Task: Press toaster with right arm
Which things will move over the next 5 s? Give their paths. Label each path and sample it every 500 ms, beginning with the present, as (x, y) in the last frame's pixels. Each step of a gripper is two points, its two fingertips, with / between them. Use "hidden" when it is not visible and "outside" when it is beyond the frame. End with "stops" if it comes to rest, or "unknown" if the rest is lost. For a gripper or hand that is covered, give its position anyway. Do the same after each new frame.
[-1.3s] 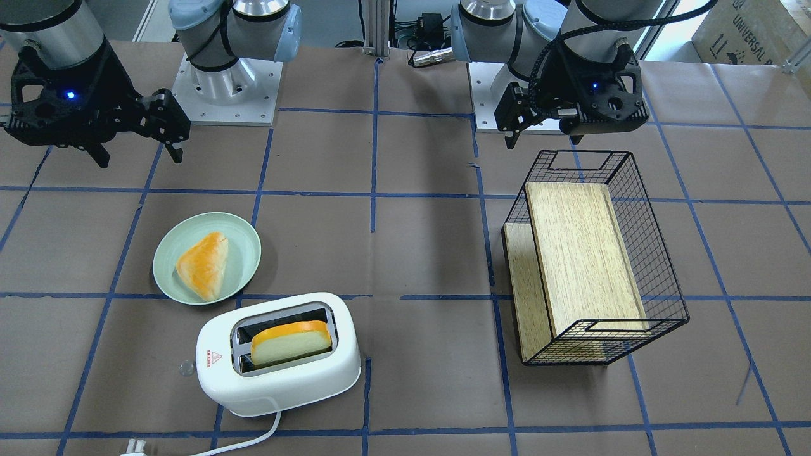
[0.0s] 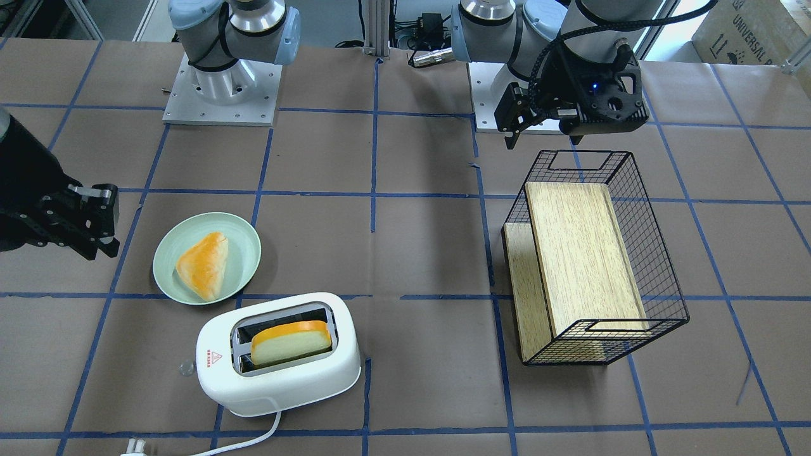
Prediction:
left gripper: (91, 258)/(114, 255) (135, 310)/(144, 305) (152, 335)/(157, 329) (164, 355)/(168, 349) (175, 370)/(177, 363) (181, 373)/(182, 366) (187, 376)/(188, 369) (193, 378)/(193, 371) (196, 380)/(196, 373) (196, 379)/(196, 373) (181, 350)/(184, 343)

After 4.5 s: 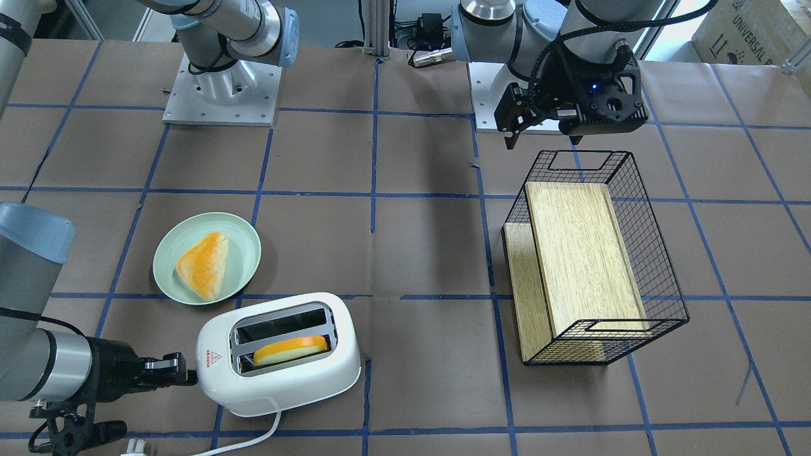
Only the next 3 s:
left gripper: (196, 380)/(196, 374) (182, 351)/(184, 343) (167, 321)/(172, 313) (153, 288)/(165, 279) (145, 237)/(182, 231) (137, 187)/(199, 182) (132, 156)/(209, 152)

